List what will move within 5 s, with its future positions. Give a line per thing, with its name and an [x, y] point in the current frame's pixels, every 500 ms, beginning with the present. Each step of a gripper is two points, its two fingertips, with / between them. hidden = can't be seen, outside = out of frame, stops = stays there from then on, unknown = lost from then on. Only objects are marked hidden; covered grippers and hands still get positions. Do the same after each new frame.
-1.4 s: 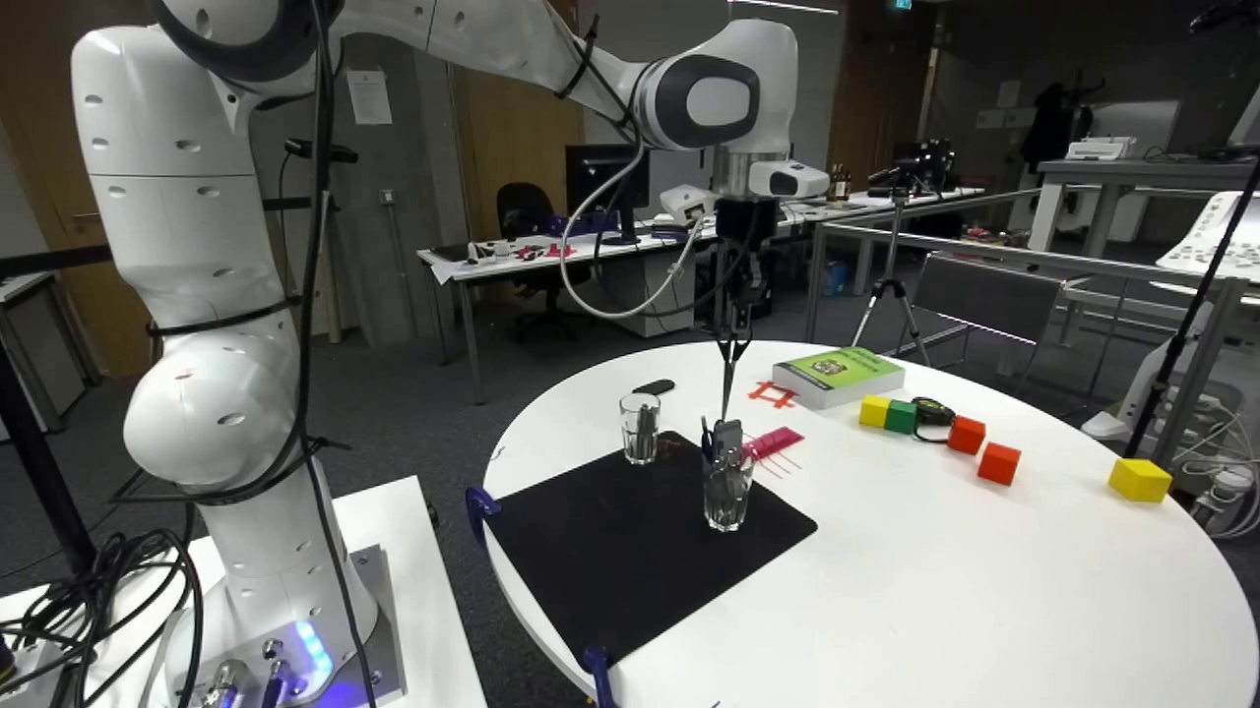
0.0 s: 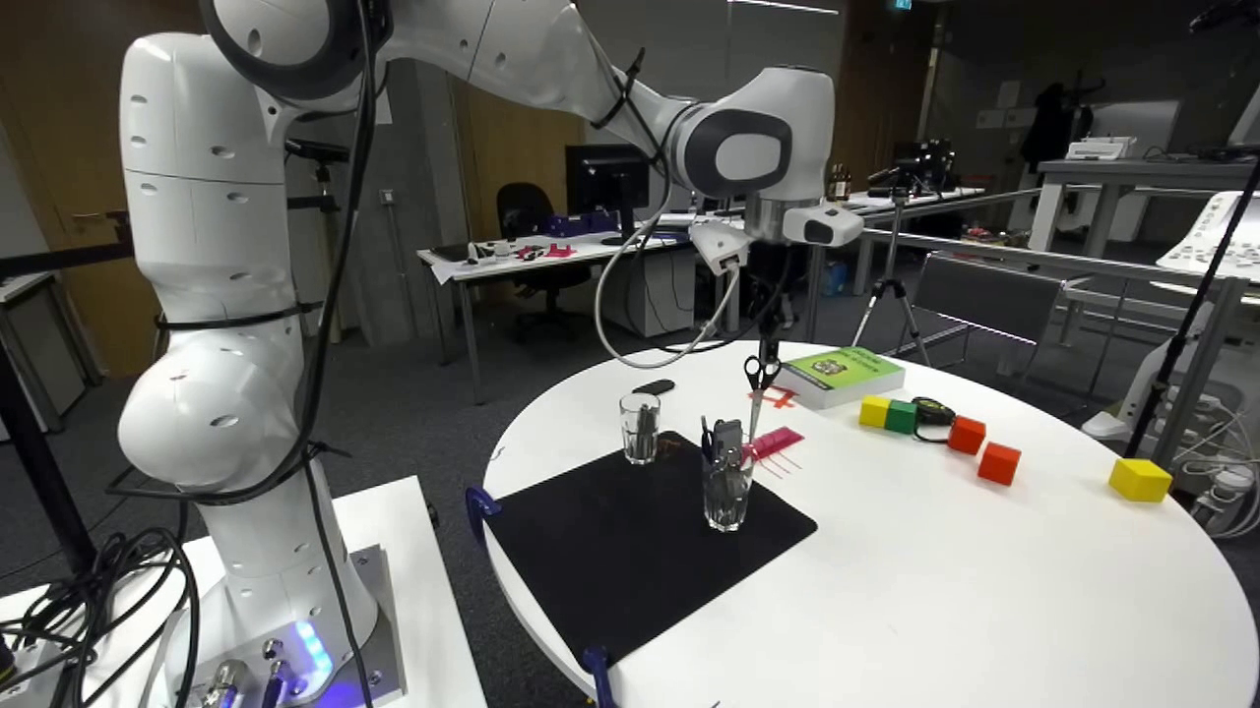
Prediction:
black-handled scissors: [758, 391] [753, 405] [747, 420] [741, 439] [736, 455] [733, 464] [730, 474] stops
gripper: [770, 365]/[769, 363] [766, 375]/[764, 372] [764, 391]/[763, 388] [756, 409]/[755, 407] [751, 428]/[749, 425] [747, 442]/[745, 440] [755, 449]/[743, 430] [774, 433]/[753, 402] [785, 393]/[762, 364] [776, 349]/[753, 322] [748, 318]/[725, 294]

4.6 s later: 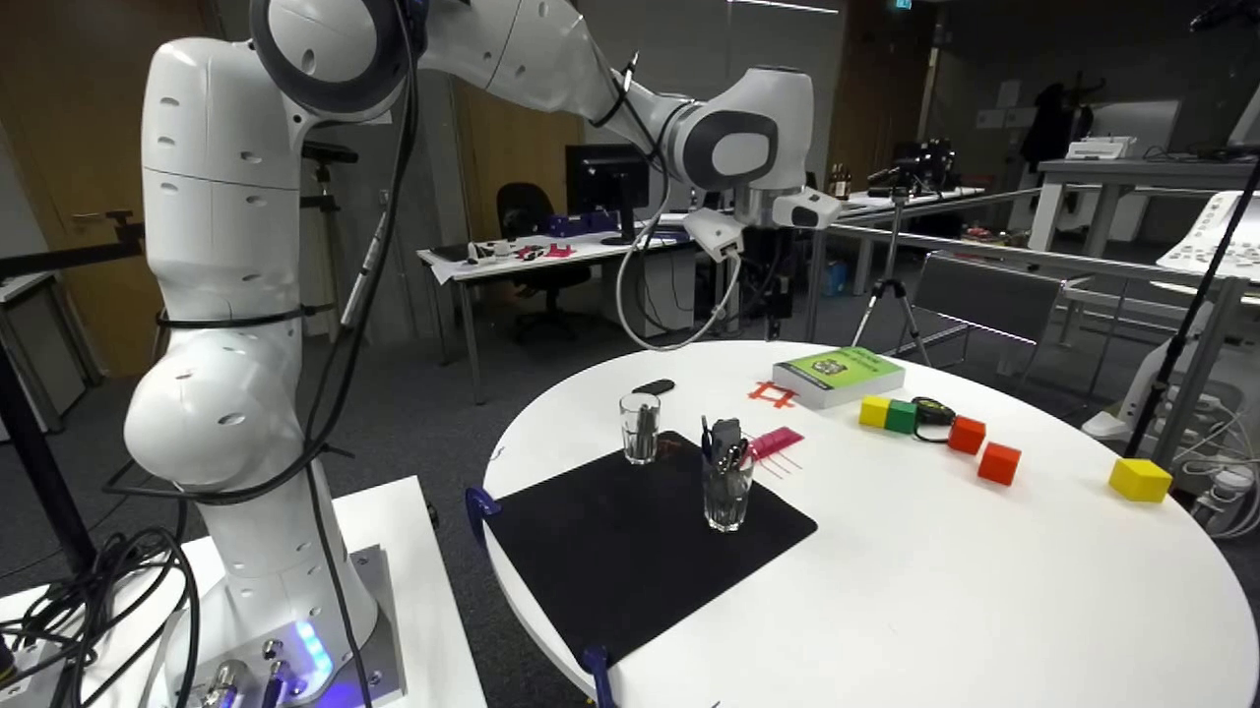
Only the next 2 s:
gripper: [772, 341]/[749, 315] [743, 313]/[720, 290] [708, 299]/[690, 277] [671, 296]/[655, 277] [654, 300]/[639, 284]

